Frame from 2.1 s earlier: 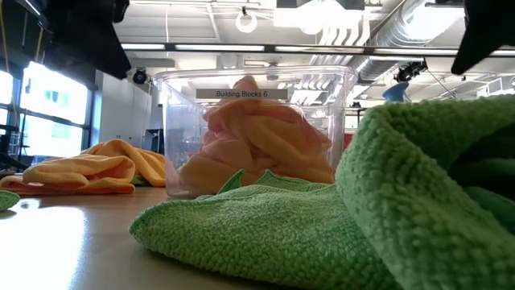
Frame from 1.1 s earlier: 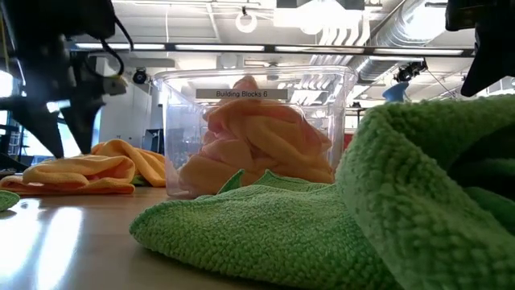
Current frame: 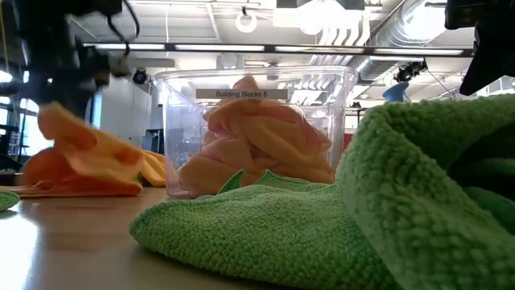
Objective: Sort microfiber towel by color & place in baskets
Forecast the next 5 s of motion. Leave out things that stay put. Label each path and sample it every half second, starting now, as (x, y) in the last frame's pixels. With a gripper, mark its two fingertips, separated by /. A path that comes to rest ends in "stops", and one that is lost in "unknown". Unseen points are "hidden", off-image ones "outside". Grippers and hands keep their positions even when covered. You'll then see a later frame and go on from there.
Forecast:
orange microfiber towel: (79, 159) (107, 95) (154, 47) (221, 25) (247, 23) (256, 41) (252, 68) (269, 94) (285, 115) (285, 118) (282, 112)
robot's left gripper: (76, 143)/(76, 143) (96, 52)/(96, 52) (136, 0)/(136, 0) outside outside outside (246, 68)/(246, 68) (272, 88)/(272, 88) (286, 147)/(287, 147) (278, 138)/(287, 138) (265, 105)/(287, 103)
robot's right gripper: (463, 93)/(463, 93) (491, 100)/(491, 100) (494, 103)/(494, 103) (502, 112)/(502, 112) (507, 126)/(507, 126) (509, 137)/(509, 137) (509, 136)/(509, 136) (510, 135)/(510, 135) (513, 135)/(513, 135) outside outside

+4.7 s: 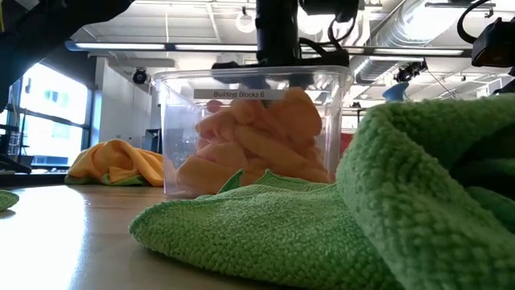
green microfiber towel: (362, 205) (362, 205) (362, 205) (362, 205) (362, 205) (362, 205) (362, 205) (362, 205) (361, 208) (360, 222) (362, 157)
robot's left gripper: (270, 130)/(285, 130) (263, 79)/(284, 75) (238, 19)/(257, 10) outside (173, 8)/outside (129, 55)/(132, 43) (114, 63)/(112, 48) (112, 64)/(111, 50) (112, 69)/(113, 55) (112, 72)/(113, 59) (115, 74)/(117, 61)
robot's right gripper: outside outside (513, 130)/(513, 130) (445, 89)/(445, 89) (402, 68)/(402, 68) (381, 50)/(381, 50) (361, 9)/(361, 9) outside (400, 64)/(374, 88) outside/(356, 264) (342, 148)/(342, 150)

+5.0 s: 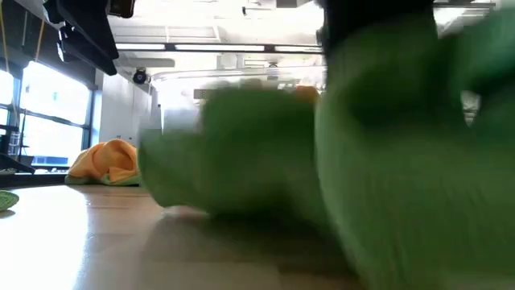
green microfiber towel: (362, 157) (249, 0) (260, 35) (271, 71) hidden hidden hidden hidden hidden hidden hidden
robot's left gripper: (115, 74)/(117, 61) (114, 75)/(116, 63) (123, 71)/(120, 60) (132, 72)/(133, 63) (137, 79)/(142, 72) stops
robot's right gripper: (342, 148)/(342, 150) outside outside (271, 57)/(272, 57) (273, 119)/(273, 119) (268, 145)/(270, 145) (247, 116)/(249, 116) (249, 156)/(251, 157) (251, 165)/(256, 167) (235, 141)/(251, 148) (255, 112)/(269, 118)

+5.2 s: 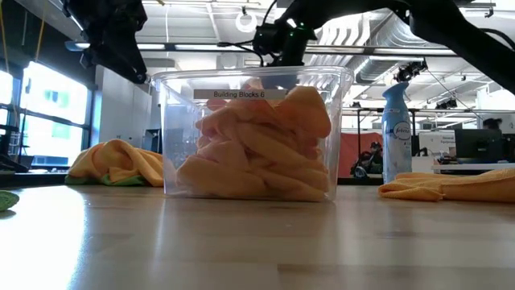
orange microfiber towel: (121, 162) (121, 162) (121, 162) (121, 162) (121, 162) (121, 161) (121, 158) (139, 126) (169, 74) (200, 23) (230, 44)
robot's left gripper: (138, 82)/(144, 74) (138, 81)/(144, 74) (139, 82)/(145, 75) (124, 110)/(135, 108) (105, 130)/(119, 132) (91, 143)/(105, 146) (97, 147)/(98, 147) (114, 91)/(114, 91) (133, 9)/(133, 9) outside outside
robot's right gripper: (264, 114)/(279, 119) (284, 95)/(285, 96) (322, 62)/(323, 62) (386, 54)/(386, 54) (401, 58)/(401, 58) (401, 58)/(401, 58) (401, 58)/(401, 58) (404, 62)/(404, 62) (415, 74)/(415, 74) (428, 81)/(428, 81) (434, 79)/(434, 79)

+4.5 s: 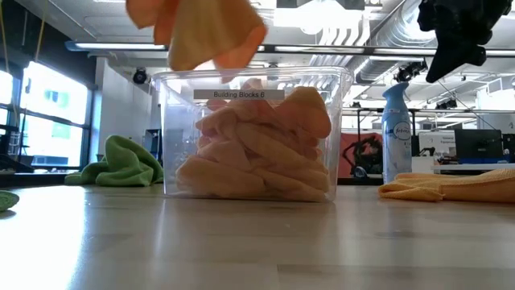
orange microfiber towel: (283, 111) (285, 116) (287, 121) (288, 128) (289, 137) (290, 146) (291, 144) (290, 138) stops
orange microfiber towel: (200, 23) (230, 44) (260, 66) (273, 84) (275, 101) (277, 118) (278, 112) (273, 100) (270, 91) stops
robot's left gripper: outside outside (249, 2)/(249, 2) (267, 88)/(267, 88) (264, 148)/(264, 148) (274, 159)/(276, 159) (276, 148)/(292, 145) (248, 107)/(265, 105) (241, 66)/(256, 63) (236, 36)/(248, 31) (217, 41)/(225, 37)
robot's right gripper: (428, 81)/(428, 81) (434, 79)/(434, 79) (436, 78)/(436, 78) (436, 78)/(436, 78) (440, 80)/(440, 80) (442, 81)/(442, 81) (444, 80)/(444, 80) (438, 82)/(438, 82) (437, 85)/(439, 90) (431, 104)/(438, 109) (437, 128)/(448, 128)

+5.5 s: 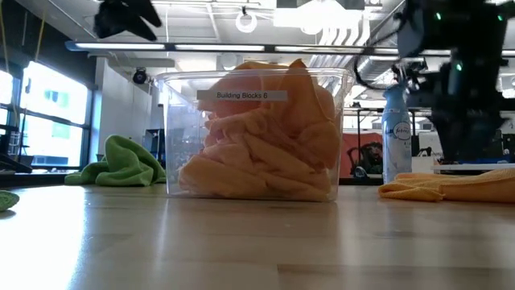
orange microfiber towel: (290, 135) (290, 135) (290, 135) (290, 135) (290, 135) (290, 135) (290, 136) (290, 139) (290, 149) (290, 149) (290, 142)
orange microfiber towel: (270, 93) (270, 93) (270, 93) (270, 93) (270, 93) (270, 93) (271, 100) (272, 116) (270, 132) (270, 132) (271, 121)
orange microfiber towel: (455, 187) (444, 189) (444, 188) (434, 129) (386, 44) (324, 16) (279, 53) (258, 97) (252, 119) (250, 116) (252, 98)
robot's left gripper: (157, 41)/(162, 30) (129, 52)/(132, 40) (131, 51)/(134, 39) (133, 56)/(136, 44) (139, 59)/(143, 47) (144, 54)/(148, 41) (136, 50)/(137, 36) (123, 32)/(122, 17) (117, 35)/(113, 22) (108, 46)/(103, 33) (108, 46)/(104, 33)
robot's right gripper: (446, 160)/(462, 159) (445, 201)/(465, 203) (457, 204)/(459, 204) (443, 125)/(443, 125) outside outside (276, 13)/(276, 13) (249, 104)/(249, 104) (246, 155)/(246, 155) (236, 149)/(243, 152) (239, 76)/(255, 89)

